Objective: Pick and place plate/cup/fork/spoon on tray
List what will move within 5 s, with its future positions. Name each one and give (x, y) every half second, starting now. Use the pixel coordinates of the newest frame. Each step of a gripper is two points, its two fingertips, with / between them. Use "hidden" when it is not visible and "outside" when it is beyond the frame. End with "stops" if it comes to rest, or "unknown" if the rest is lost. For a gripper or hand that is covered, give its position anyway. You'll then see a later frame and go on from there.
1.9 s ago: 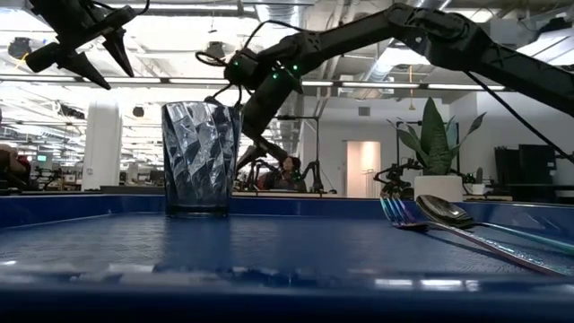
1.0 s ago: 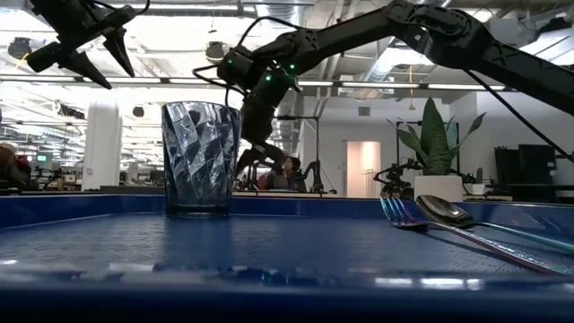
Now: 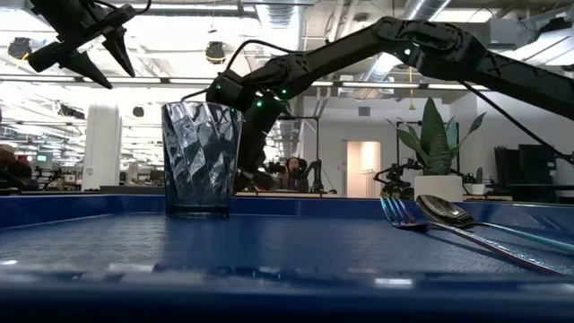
blue-gray plate: (174, 192) (158, 188) (171, 153) (243, 106) (309, 56) hidden hidden hidden hidden (256, 13) (232, 59)
robot's right gripper: (203, 193)/(218, 205) (209, 198)/(210, 199) (225, 162)/(225, 162) (296, 115)/(296, 115) (357, 57)/(358, 58) outside outside outside outside (394, 62)/(395, 64) (349, 129)/(350, 131)

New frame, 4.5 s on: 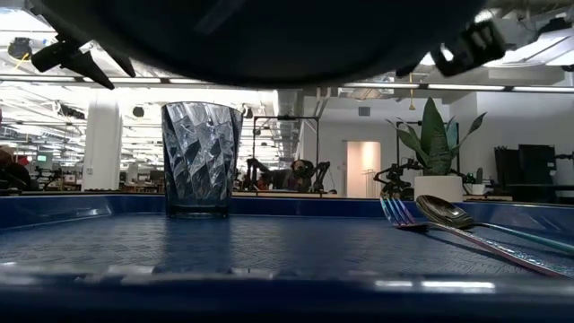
blue-gray plate: (256, 13) (232, 59) (208, 104) (184, 149) (181, 165) (178, 181) (175, 197) (170, 195) (165, 192) (162, 193) (163, 200)
robot's right gripper: (394, 62)/(395, 64) (349, 129)/(350, 131) (342, 177)/(343, 179) (333, 185)/(334, 186) (323, 181)/(325, 183) (328, 193)/(330, 194) (324, 198)/(325, 199) (328, 211)/(330, 212) (321, 216)/(324, 217) (319, 217)/(327, 221) (312, 210)/(326, 219)

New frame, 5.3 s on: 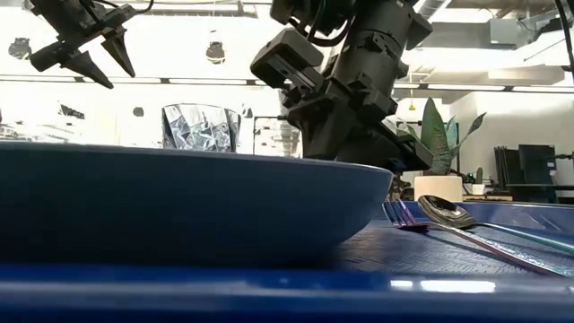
blue-gray plate: (163, 204) (163, 204) (163, 204) (163, 204) (163, 204) (163, 204) (163, 204) (163, 204) (143, 178) (148, 194) (151, 204)
faceted translucent blue cup: (201, 159) (201, 159) (201, 159) (195, 159) (186, 159) (181, 159) (178, 159) (178, 159) hidden hidden (178, 159)
robot's left gripper: (113, 88)/(132, 78) (113, 88)/(132, 78) (113, 88)/(133, 78) (113, 88)/(132, 78) (113, 88)/(132, 78) (112, 88)/(132, 78) (112, 88)/(132, 78) (112, 88)/(132, 78) (111, 88)/(131, 79) (111, 88)/(131, 79) (137, 72)/(151, 53)
robot's right gripper: (303, 196)/(324, 209) (306, 130)/(329, 152) (288, 110)/(302, 122) (248, 155)/(261, 166) (225, 135)/(237, 148) (220, 128)/(231, 142) (309, 154)/(320, 162) (291, 196)/(304, 203) (309, 192)/(321, 202) (318, 153)/(330, 163) (329, 99)/(338, 110)

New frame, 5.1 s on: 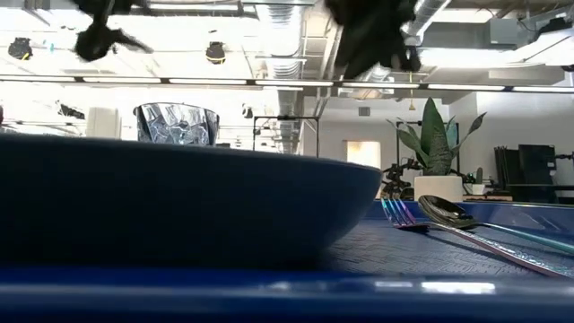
robot's left gripper: (150, 56)/(161, 33) outside (159, 5)/outside (135, 18)/outside (150, 90)/(153, 67) (161, 106)/(161, 84) (159, 102)/(154, 82) (161, 103)/(157, 90) stops
robot's right gripper: (335, 65)/(343, 79) outside outside (448, 4)/(446, 17) (448, 44)/(444, 57) (444, 63)/(441, 74) (441, 86)/(439, 95) stops

